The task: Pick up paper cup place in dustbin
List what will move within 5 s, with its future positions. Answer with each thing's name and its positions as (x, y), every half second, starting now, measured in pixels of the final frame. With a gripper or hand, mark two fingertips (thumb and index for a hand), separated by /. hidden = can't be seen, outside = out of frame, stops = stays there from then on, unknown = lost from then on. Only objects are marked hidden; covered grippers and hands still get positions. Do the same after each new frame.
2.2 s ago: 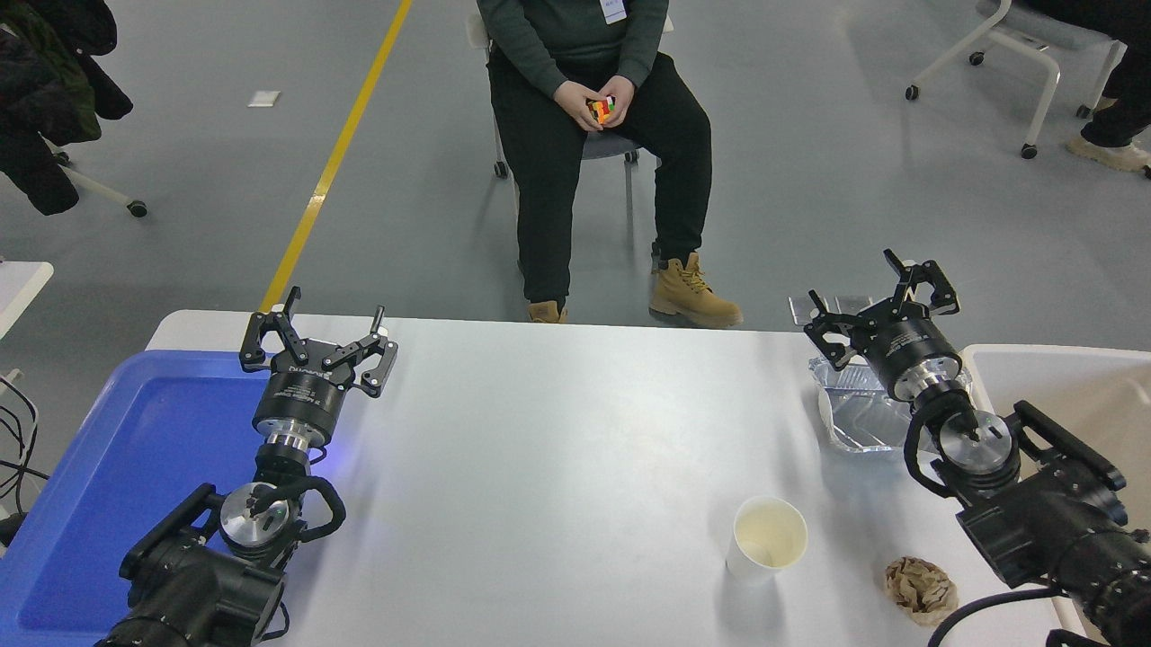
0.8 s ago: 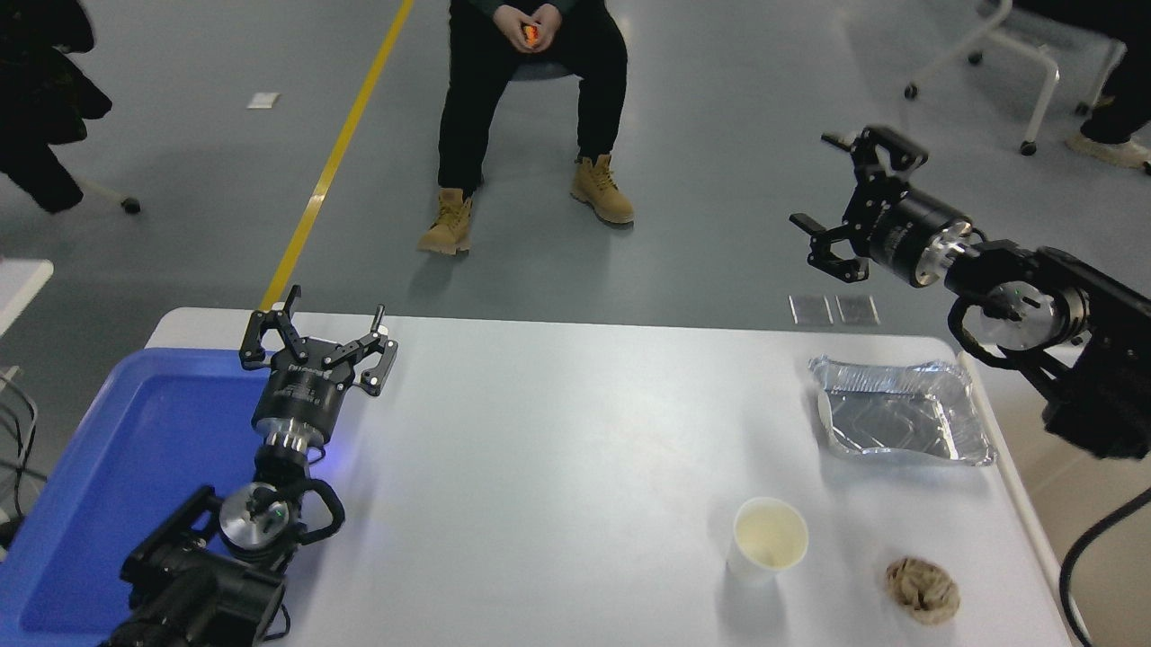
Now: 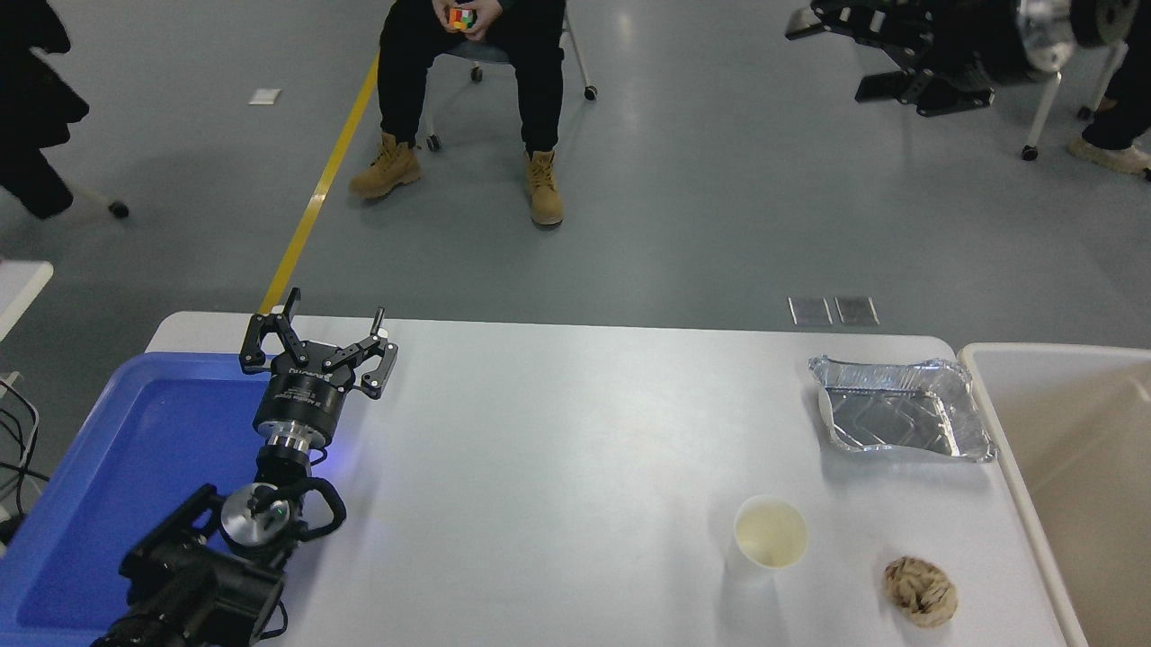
multicoloured puzzle cube: (462, 18) (423, 29) (380, 47) (344, 69) (294, 82) (264, 117) (261, 146) (266, 149) stops
left hand: (457, 5)/(450, 29) (419, 17)/(414, 42) (379, 36)/(373, 63) (340, 57)/(334, 82) (289, 68)/(285, 96) (259, 103)/(258, 136) (253, 132)/(251, 166) (256, 134)/(253, 167) stops
right hand: (468, 5)/(469, 32) (430, 18)/(429, 47) (388, 38)/(384, 64) (352, 57)/(352, 83) (303, 68)/(308, 96) (274, 101)/(280, 131) (272, 130)/(275, 160) (277, 133)/(280, 164) stops
robot's right gripper: (792, 32)/(858, 85) (765, 152)/(864, 138) (734, 268)/(832, 238) (826, 277)/(930, 256) (874, 337)/(980, 312) (873, 393)/(973, 373) (828, 441)/(914, 427) (783, 479)/(860, 471) (770, 517)/(842, 513) (763, 527)/(832, 524) (762, 525)/(827, 523)

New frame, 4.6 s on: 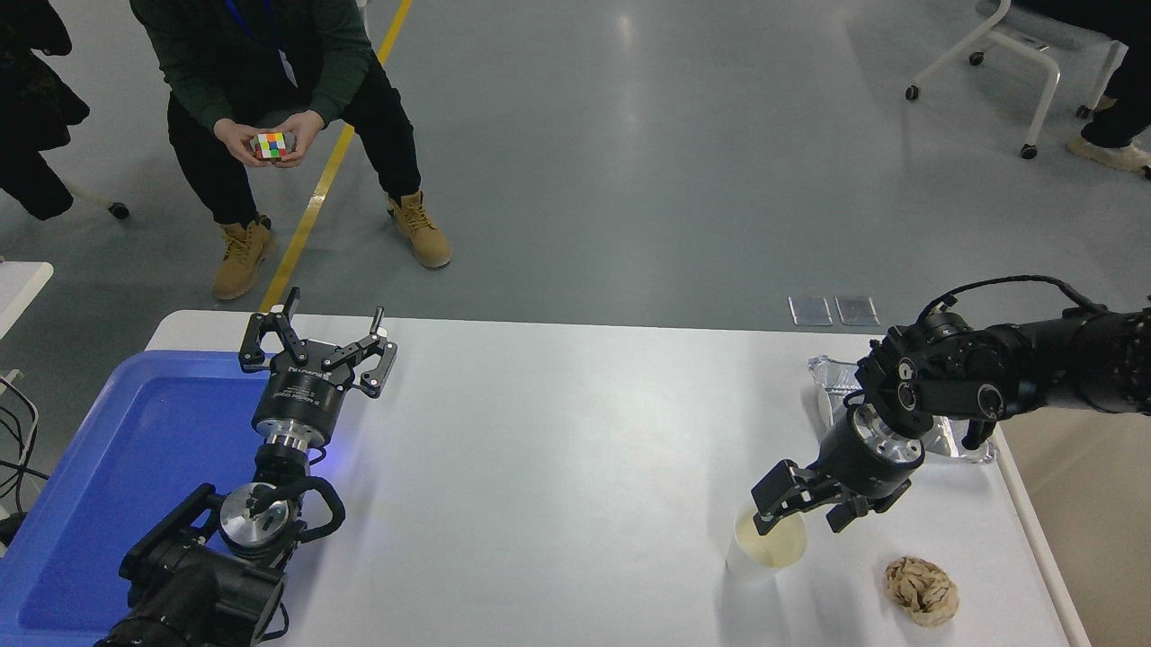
white paper cup: (766, 539) (766, 539) (766, 539) (785, 539) (858, 480) (927, 421) (1011, 307) (1107, 158) hidden hidden (1129, 471)
robot's right gripper: (762, 524)/(829, 521) (765, 528)/(823, 526) (797, 537)/(797, 537) (803, 539)/(803, 539) (848, 491)/(848, 491) (958, 412)/(958, 412) (1038, 320)/(1038, 320) (1143, 145)/(1143, 145) outside outside outside

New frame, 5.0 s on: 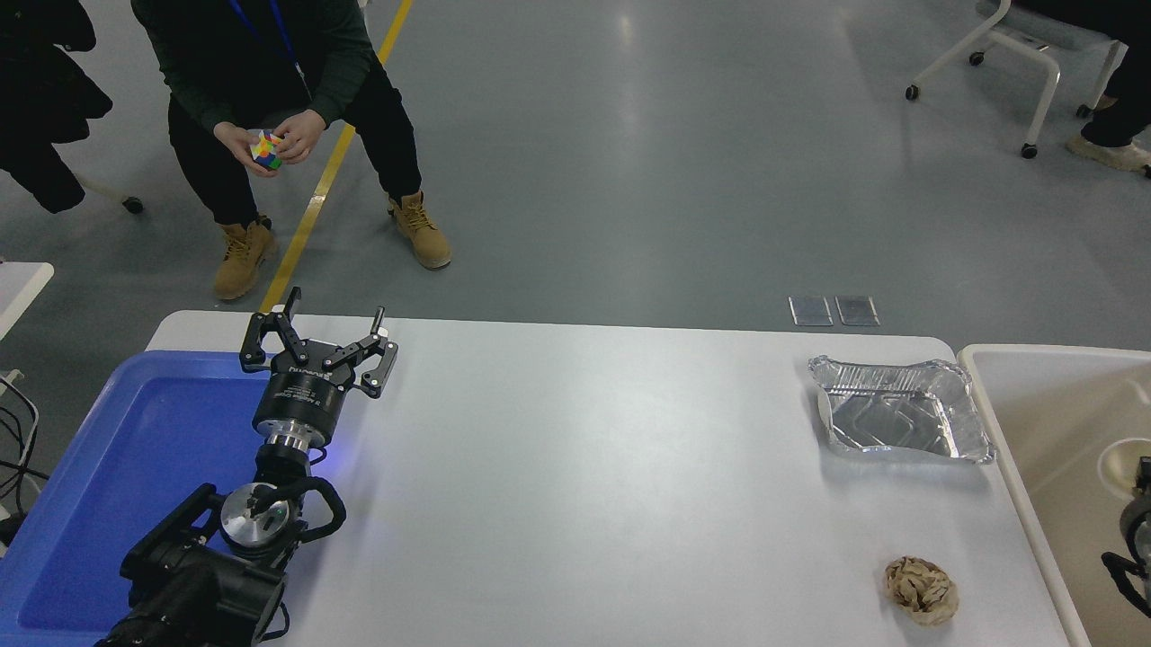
robot's right gripper: outside (1135, 484)/(1132, 556) (1144, 432)/(1137, 502) (1097, 272)/(1071, 342) (1030, 115)/(1001, 196) outside/(996, 81) outside (764, 49)/(864, 54) (742, 306)/(833, 271) (817, 386)/(918, 361) (830, 394)/(935, 393)

